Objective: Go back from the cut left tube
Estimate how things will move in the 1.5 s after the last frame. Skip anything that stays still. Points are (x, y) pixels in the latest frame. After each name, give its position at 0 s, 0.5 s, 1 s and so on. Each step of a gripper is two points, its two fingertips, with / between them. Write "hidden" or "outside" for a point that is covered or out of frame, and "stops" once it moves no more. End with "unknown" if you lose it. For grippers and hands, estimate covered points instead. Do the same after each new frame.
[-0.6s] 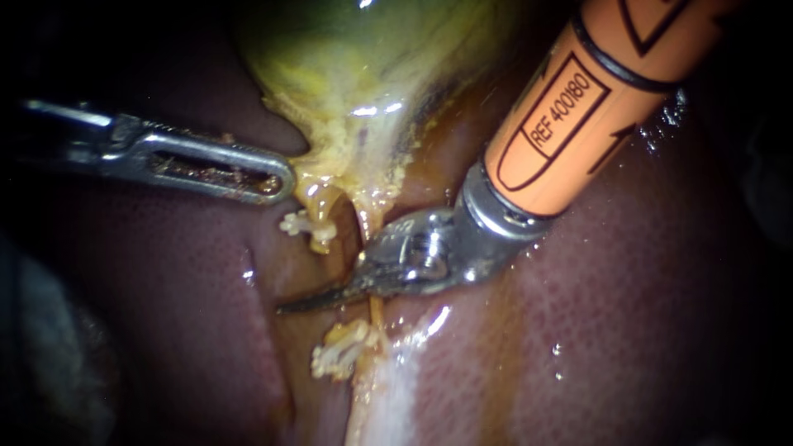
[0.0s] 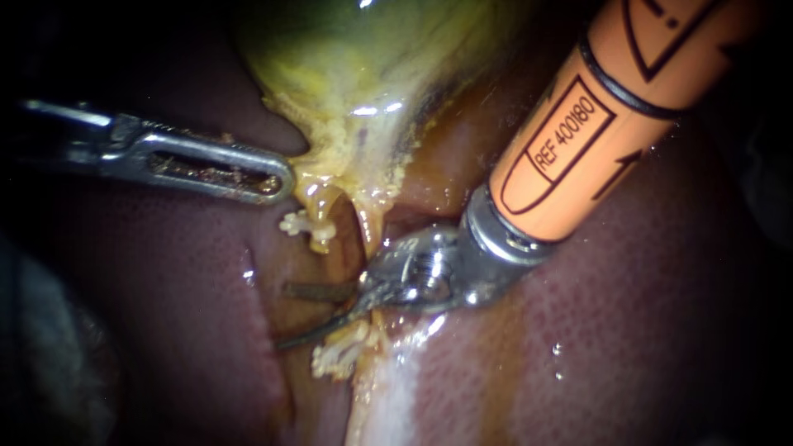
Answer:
right gripper (scissors): (283, 289)/(275, 346) (361, 268)/(356, 337) (456, 240)/(452, 311) (513, 223)/(509, 295)

